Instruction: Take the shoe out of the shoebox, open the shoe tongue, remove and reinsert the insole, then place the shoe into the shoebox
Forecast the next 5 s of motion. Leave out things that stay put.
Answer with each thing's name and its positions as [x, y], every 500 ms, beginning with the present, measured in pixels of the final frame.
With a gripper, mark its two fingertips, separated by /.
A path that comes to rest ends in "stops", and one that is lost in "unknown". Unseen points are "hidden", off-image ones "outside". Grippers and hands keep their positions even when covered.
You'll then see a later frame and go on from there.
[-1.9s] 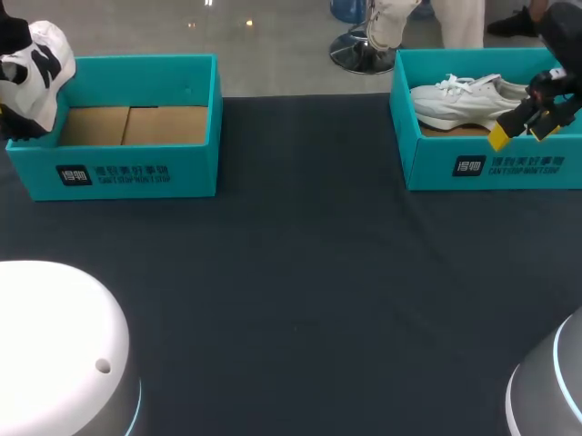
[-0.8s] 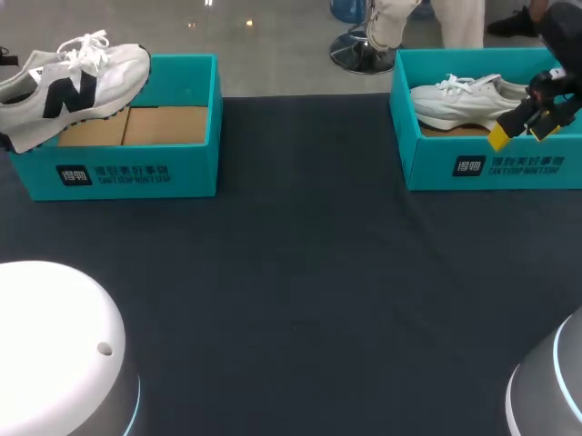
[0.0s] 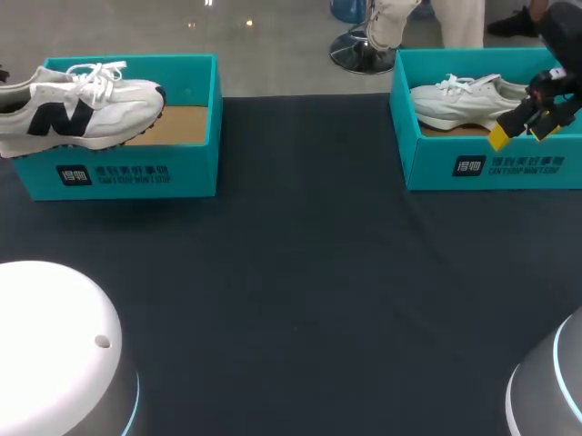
white sneaker with black logo: [77, 111] [83, 108] [89, 105] [95, 103] [103, 109] [111, 117] [119, 135] [122, 146] stops
robot's left gripper: outside outside [0, 83]/outside [15, 82]/[10, 80] [22, 84]/[18, 82] [36, 101]/[31, 99] [49, 122]/[45, 120] [53, 139]/[49, 137] [52, 144]/[48, 142] [56, 146]/[43, 139] [70, 129]/[30, 114]

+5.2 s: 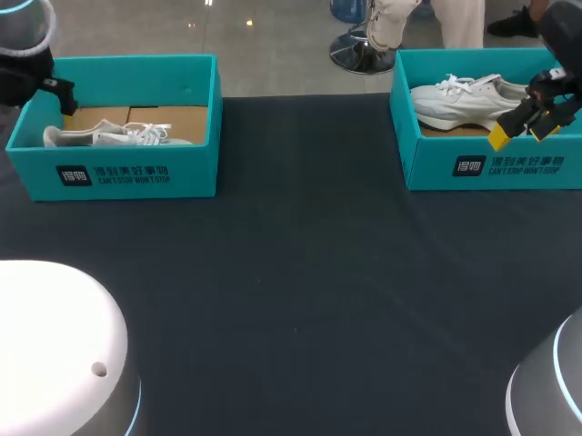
robot's left gripper: [66, 120]/[23, 107] [53, 98]/[5, 90] stops
robot's right gripper: [494, 147]/[532, 137] [494, 147]/[532, 138] [494, 146]/[532, 137] [505, 135]/[544, 125] [509, 99]/[553, 93] [506, 89]/[554, 81] [506, 89]/[553, 80] [517, 78]/[566, 77] [517, 79]/[562, 80] [517, 81]/[560, 86] [516, 81]/[558, 85]

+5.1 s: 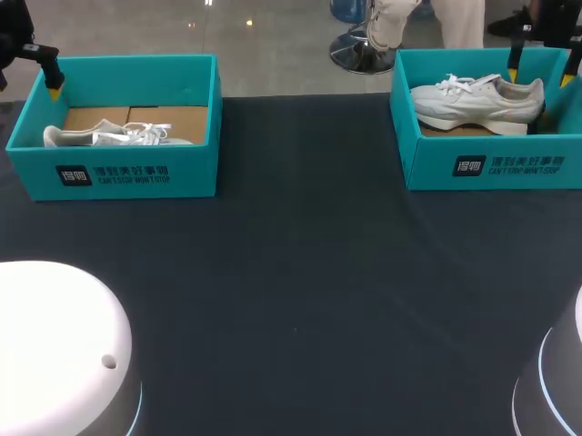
white sneaker: [478, 105] [478, 105] [478, 105] [478, 105] [478, 105] [476, 104] [475, 102] [477, 96] [486, 80] [497, 59] [506, 39]
robot's right gripper: [516, 81]/[558, 85] [513, 79]/[555, 82] [516, 82]/[557, 84] [513, 90]/[554, 92] [511, 98]/[550, 100] [526, 101]/[542, 102] [532, 101]/[538, 102] [540, 91]/[544, 91] [549, 80]/[554, 80] [567, 52]/[572, 52] outside

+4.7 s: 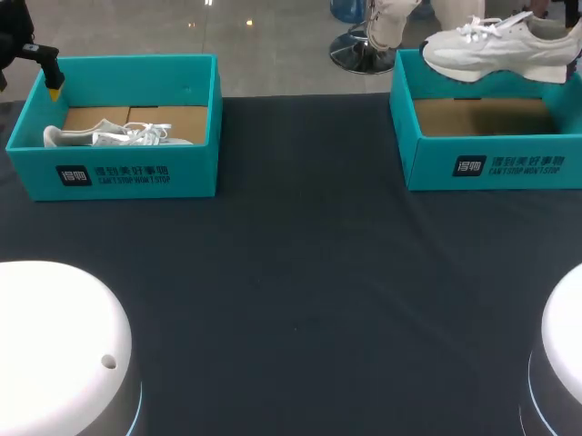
white sneaker: [502, 50] [509, 31] [508, 29] [508, 29] [497, 40] [468, 84] [439, 128] [433, 134] [421, 147] [388, 173] [352, 201]
robot's right gripper: [580, 37]/outside outside outside outside [579, 24]/outside [557, 64]/[562, 63] [518, 108]/[523, 107] [518, 111]/[524, 110] [513, 119]/[518, 117] [459, 166]/[464, 165] [415, 204]/[420, 203]

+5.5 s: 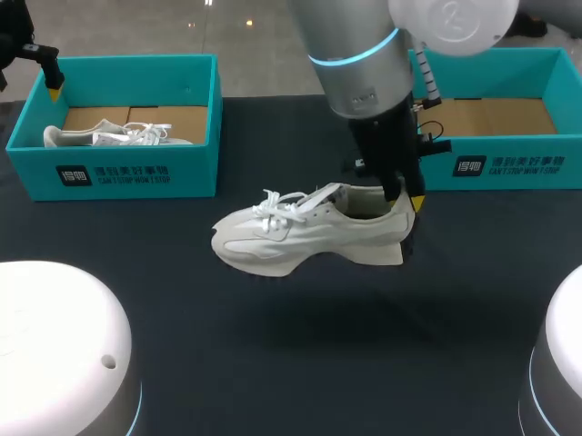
white sneaker: [316, 229] [313, 235] [313, 245] [321, 270] [324, 286] stops
robot's right gripper: [409, 210]/[414, 209] [409, 210]/[414, 209] [401, 229]/[406, 228] [408, 253]/[412, 253] [403, 271]/[407, 270] [382, 266]/[415, 260] [388, 252]/[434, 227] [403, 255]/[439, 221] [404, 257]/[438, 221] [428, 262]/[440, 220] [452, 257]/[444, 216]

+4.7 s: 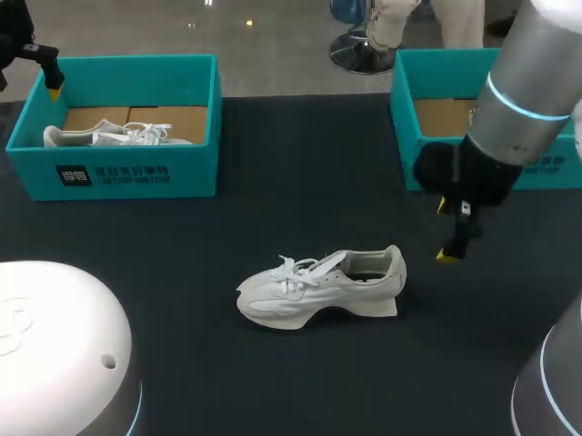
robot's right gripper: [443, 259]/[444, 217] [453, 257]/[444, 216] [466, 263]/[458, 223] [462, 276]/[455, 236] [457, 291]/[449, 250] [452, 294]/[442, 253] [450, 291]/[440, 251] [441, 295]/[432, 251] [441, 300]/[431, 256] [434, 305]/[426, 261] [410, 310]/[402, 266]

